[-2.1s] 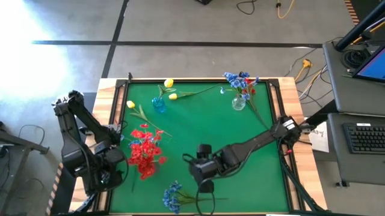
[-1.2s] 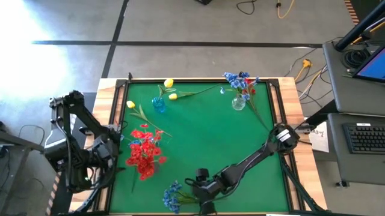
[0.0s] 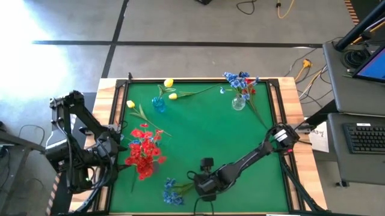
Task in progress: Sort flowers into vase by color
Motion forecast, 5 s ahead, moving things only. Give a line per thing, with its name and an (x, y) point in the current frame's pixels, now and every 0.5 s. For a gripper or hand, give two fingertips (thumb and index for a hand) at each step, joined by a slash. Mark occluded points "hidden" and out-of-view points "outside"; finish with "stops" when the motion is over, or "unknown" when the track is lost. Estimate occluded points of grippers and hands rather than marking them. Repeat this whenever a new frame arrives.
blue flower bunch: (181, 190) (181, 190) (179, 188) (180, 180) (193, 141) (226, 97) (259, 66) (274, 53) (269, 57) (264, 62) (258, 63)
robot's left gripper: (127, 151)/(130, 165) (128, 150)/(131, 164) (128, 150)/(131, 164) (128, 150)/(131, 164) (128, 150)/(131, 164) (129, 149)/(132, 163) (131, 143)/(135, 159) stops
robot's right gripper: (200, 186)/(200, 172) (191, 193)/(189, 179) (188, 187)/(187, 184) (185, 180)/(185, 180) (188, 159)/(188, 158) (223, 106)/(224, 105) (249, 76)/(250, 76) (270, 63)/(270, 63) (266, 70)/(266, 70) (258, 72)/(258, 72) (252, 72)/(253, 72)

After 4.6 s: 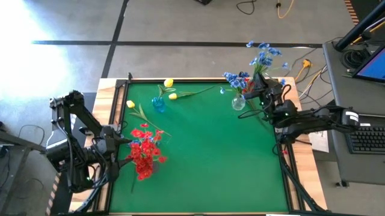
blue flower bunch: (263, 62) (257, 63) (254, 64) (250, 71) (249, 78) (248, 81) (249, 82) (250, 83) stops
robot's right gripper: (257, 72)/(257, 72) (252, 73)/(252, 72) (250, 73)/(250, 73) (248, 74)/(251, 73) (244, 76)/(250, 74) (237, 82)/(247, 77) (238, 87)/(248, 82) (241, 89)/(252, 84) (241, 91)/(251, 86) (242, 93)/(251, 88) (244, 91)/(251, 88)

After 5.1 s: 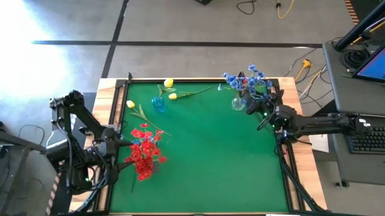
robot's left gripper: (133, 145)/(136, 161) (133, 145)/(136, 161) (133, 145)/(136, 161) (133, 145)/(136, 161) (129, 153)/(132, 166) (124, 152)/(129, 164) (126, 148)/(129, 161) (130, 135)/(134, 150) (132, 110)/(138, 124) (129, 97)/(136, 110) (132, 99)/(140, 112)
robot's right gripper: (244, 92)/(251, 89) (242, 93)/(247, 91) (245, 86)/(251, 83) (248, 82)/(254, 79) (247, 84)/(252, 79) (239, 91)/(242, 85) (231, 95)/(234, 86) (218, 92)/(223, 81) (208, 91)/(214, 77) (194, 90)/(196, 76) (191, 99)/(192, 86)

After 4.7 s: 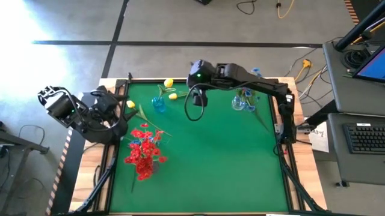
yellow tulip: (186, 94) (186, 94) (186, 94) (186, 94) (186, 94) (186, 94) (187, 97) (187, 99) (186, 103) (186, 112) (185, 115)
human hand: outside outside outside (201, 215)/(206, 203) (199, 214)/(203, 201) (198, 215)/(202, 202) (197, 215)/(201, 206) (198, 215)/(202, 211) outside outside outside
robot's right gripper: (192, 93)/(194, 80) (191, 104)/(191, 92) (188, 105)/(188, 93) (186, 99)/(188, 88) (185, 99)/(187, 88) (185, 102)/(186, 92) (185, 107)/(185, 97) (185, 104)/(185, 101) (183, 103)/(183, 103) (183, 115)/(183, 115) (185, 116)/(185, 113)

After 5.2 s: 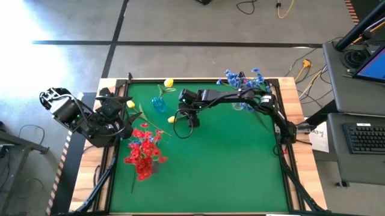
yellow tulip: (185, 114) (186, 114) (183, 114) (179, 109) (179, 107) (186, 110) (189, 113) (188, 115) (188, 115) (177, 107) (157, 90)
robot's left gripper: (133, 99)/(141, 112) (133, 99)/(141, 112) (133, 99)/(141, 113) (141, 106)/(148, 121) (146, 108)/(152, 124) (162, 111)/(166, 129) (186, 107)/(189, 124) (190, 110)/(191, 120) (191, 114)/(191, 115) (185, 113)/(185, 113) (162, 91)/(162, 91)
robot's right gripper: (186, 117)/(185, 111) (187, 118)/(186, 113) (185, 116)/(185, 116) (180, 110)/(180, 110) (178, 103)/(178, 102) (184, 109)/(184, 109) (186, 115)/(186, 115) (186, 115)/(186, 115) (186, 115)/(186, 115) (185, 111)/(185, 99) (185, 106)/(187, 92)

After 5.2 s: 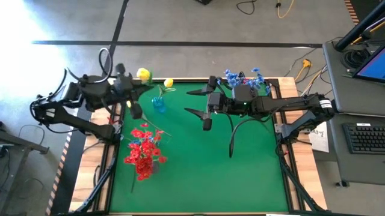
yellow tulip: (146, 80) (131, 83) (139, 91) (143, 86) (144, 78) (143, 72) (142, 71) (143, 71) (145, 72) (147, 72) (149, 73)
robot's left gripper: (152, 85)/(152, 85) (141, 87)/(141, 87) (147, 92)/(147, 92) (150, 88)/(150, 88) (149, 80)/(149, 80) (151, 79)/(151, 79) (148, 77)/(148, 77) (151, 79)/(151, 79) (151, 81)/(151, 81) (154, 81)/(154, 81) (154, 81)/(154, 82)

